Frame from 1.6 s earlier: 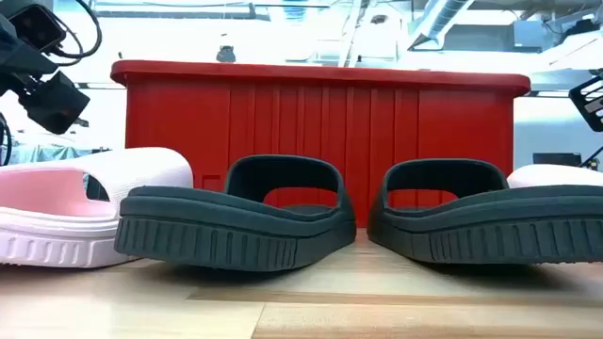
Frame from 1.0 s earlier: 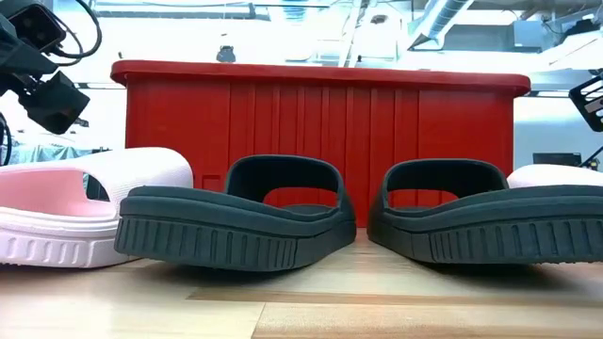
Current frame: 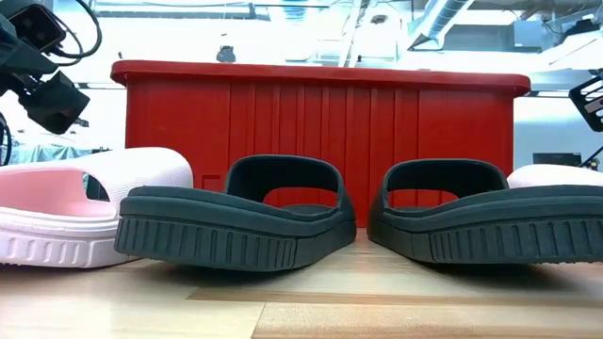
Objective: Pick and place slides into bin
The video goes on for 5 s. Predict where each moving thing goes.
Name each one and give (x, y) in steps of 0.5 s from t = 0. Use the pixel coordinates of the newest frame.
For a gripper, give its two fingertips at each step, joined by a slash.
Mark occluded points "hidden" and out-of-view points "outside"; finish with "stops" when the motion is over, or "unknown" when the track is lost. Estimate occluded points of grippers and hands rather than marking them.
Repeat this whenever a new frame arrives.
robot's left gripper: (85, 101)/(52, 73) (85, 101)/(52, 73) (85, 101)/(52, 73) (103, 97)/(80, 70) (100, 98)/(74, 73) (98, 98)/(72, 73) outside (84, 14)/outside (123, 17)/outside (14, 113)/outside outside

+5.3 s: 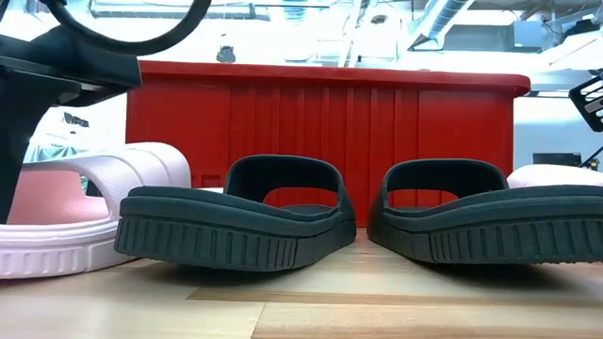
pink slide sandal: (85, 212) (83, 213) (66, 196) (38, 137) (77, 62) (211, 6) (224, 5) (236, 4) (244, 23) (250, 72) hidden
robot's left gripper: outside outside outside outside outside outside outside outside outside (243, 54)/(243, 54) (234, 117)/(234, 117)

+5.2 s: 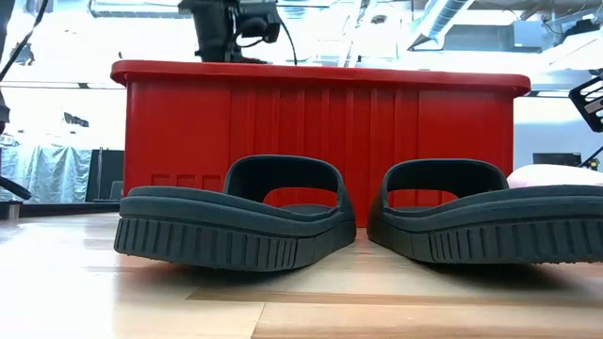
robot's left gripper: (232, 137)/(232, 137) (215, 164)/(215, 164) (217, 165)/(214, 166) (219, 164)/(212, 166) (218, 160)/(210, 164) (271, 70)/(271, 71) outside outside outside outside outside
robot's right gripper: outside outside outside outside outside outside outside outside outside outside (593, 15)/(558, 72)

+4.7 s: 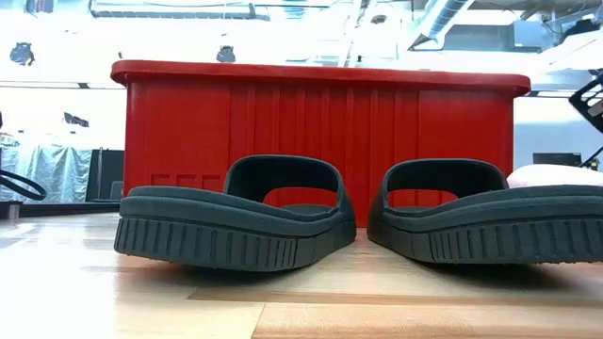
pink slide sandal: (560, 198) (560, 198) (560, 198) (559, 198) (557, 198) (559, 187) (563, 159) (568, 130) (557, 62) (498, 13) (414, 4)
robot's right gripper: outside outside/(559, 34) outside outside outside/(585, 185) outside/(589, 208) outside outside outside outside outside

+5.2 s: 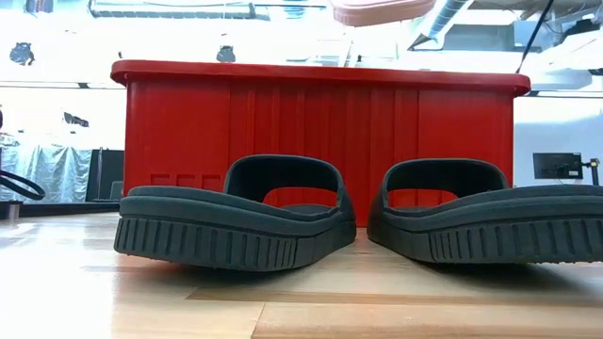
pink slide sandal: (382, 6) (357, 3) (367, 1) (369, 1) hidden (331, 3) (297, 5) (259, 8) (234, 21) (241, 77) hidden
robot's left gripper: outside outside outside outside outside outside outside outside outside (257, 55)/(259, 51) (250, 85)/(252, 81)
robot's right gripper: outside outside outside outside outside outside outside outside outside outside (399, 4)/(406, 2)

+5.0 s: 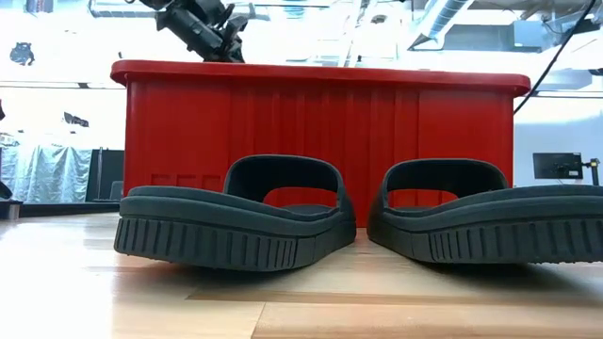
robot's left gripper: (250, 85)/(252, 81) (243, 98)/(246, 95) (237, 107)/(240, 104) (248, 99)/(251, 96) (255, 90)/(257, 87) (262, 87)/(262, 84) (249, 79)/(249, 76) (250, 87)/(250, 84) (240, 85)/(240, 82) (241, 89)/(241, 86) (243, 91)/(243, 88)

